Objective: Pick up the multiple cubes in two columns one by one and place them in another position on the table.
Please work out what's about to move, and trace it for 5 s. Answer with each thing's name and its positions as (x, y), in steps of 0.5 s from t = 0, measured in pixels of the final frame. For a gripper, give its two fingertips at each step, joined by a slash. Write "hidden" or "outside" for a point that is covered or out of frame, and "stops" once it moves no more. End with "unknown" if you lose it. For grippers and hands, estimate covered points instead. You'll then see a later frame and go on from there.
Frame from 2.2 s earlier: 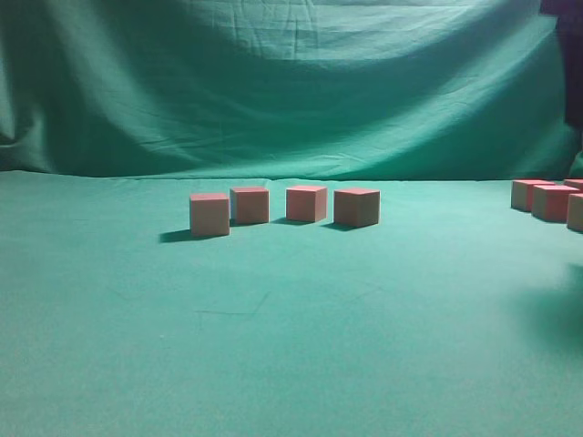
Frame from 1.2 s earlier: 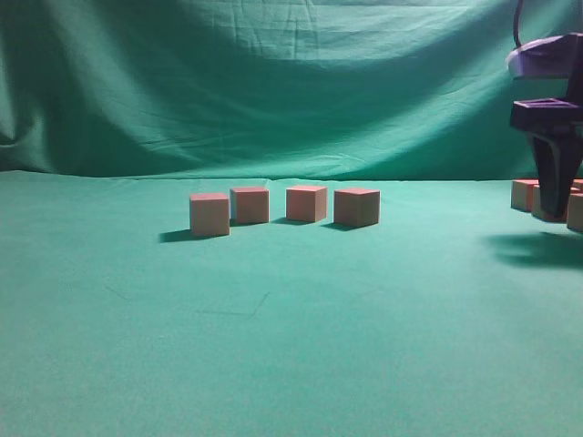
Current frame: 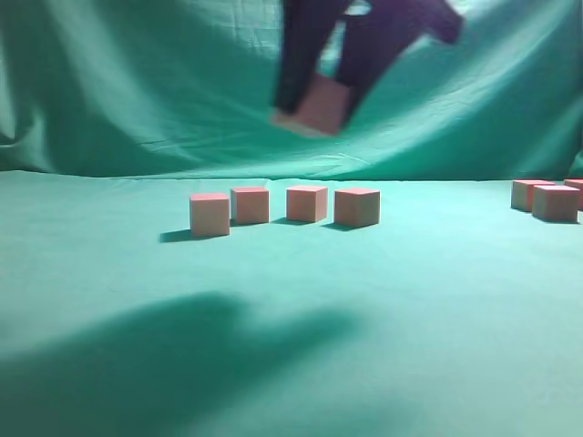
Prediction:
pink cube: (312, 106) (236, 120) (218, 184) (234, 213) (233, 223) stops
black robot gripper: (285, 109)/(343, 124) (212, 132)/(266, 134) (196, 198)/(243, 193) (213, 229)/(260, 220) (208, 240)/(261, 229) (185, 221)/(278, 207) (187, 136)/(288, 132) outside outside outside outside

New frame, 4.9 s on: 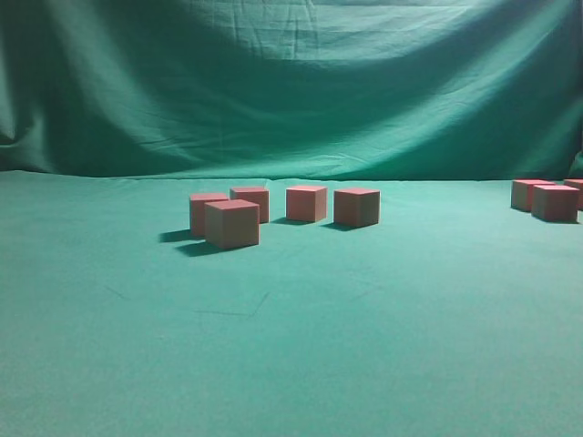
pink cube: hidden hidden hidden hidden (340, 55) (301, 138) (286, 183) (284, 208) (282, 231) stops
black robot gripper: outside outside outside outside (310, 58)/(367, 58) (277, 149)/(322, 139) (265, 197)/(304, 184) (265, 223)/(302, 209) (267, 239)/(304, 225) (296, 156)/(345, 142) (324, 73)/(386, 58)

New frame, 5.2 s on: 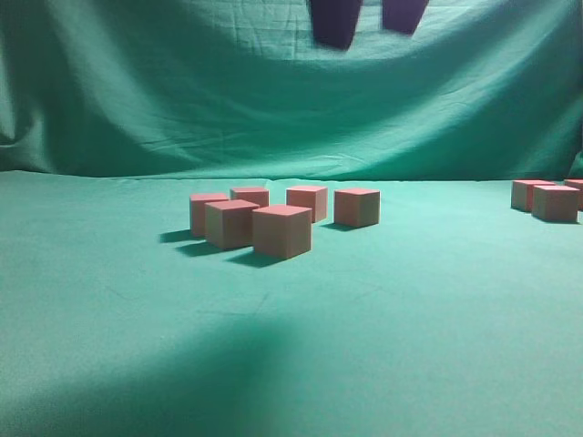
pink cube: (555, 203) (555, 203) (555, 203) (555, 203) (555, 203) (556, 202) (560, 197) (579, 52) hidden (411, 53) (396, 94)
black robot gripper: (333, 46)/(399, 32) outside outside (529, 137)/(581, 137) (510, 180)/(581, 180) (510, 210)/(581, 210) (535, 210)/(581, 204) (563, 59)/(581, 59) outside (368, 67)/(446, 84) (356, 110)/(430, 122)

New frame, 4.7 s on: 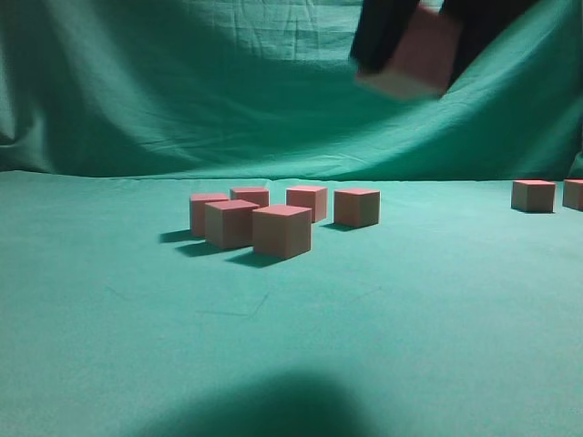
pink cube: (411, 53) (384, 126) (358, 200) (346, 235) (343, 240) stops
black robot gripper: (368, 67)/(446, 84) (347, 144)/(416, 152) (325, 220)/(386, 220) (316, 256)/(373, 254) (314, 261)/(370, 258) (292, 260)/(409, 255) (328, 45)/(444, 56) outside outside outside outside

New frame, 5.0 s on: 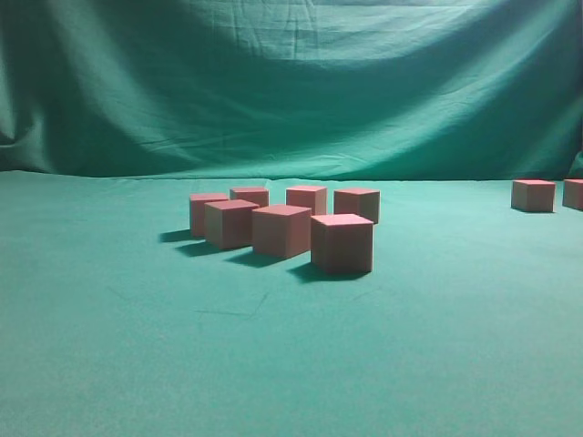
pink cube: hidden hidden hidden hidden (581, 165) hidden hidden (390, 13) (328, 148) (344, 195) (347, 222)
black robot gripper: outside outside outside outside (581, 164)/(581, 166) outside outside (358, 23)/(432, 15) (306, 180)/(363, 162) (326, 225)/(375, 203) (326, 252)/(381, 226)

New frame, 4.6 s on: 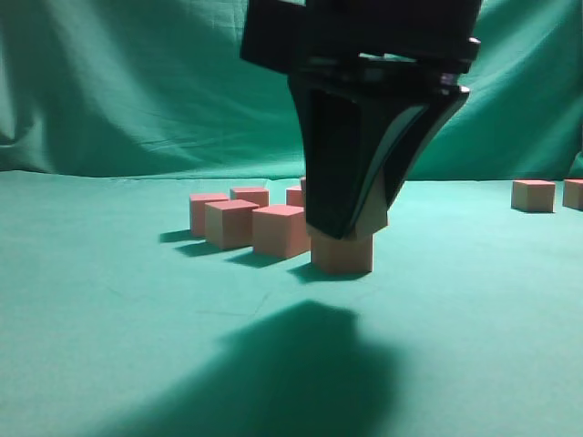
pink cube: (347, 204) (347, 226) (347, 249) (347, 265) stops
pink cube: (533, 196) (533, 196) (533, 196) (533, 196) (533, 196) (533, 196) (533, 196) (533, 196) (533, 196) (513, 134) (493, 73)
black robot gripper: (330, 234)/(377, 211) (325, 256)/(382, 229) (320, 279)/(386, 248) (304, 310)/(400, 259) (321, 196)/(419, 174) outside outside (511, 126)/(580, 125) (499, 194)/(574, 193) (486, 137)/(545, 136) (473, 80)/(515, 79)

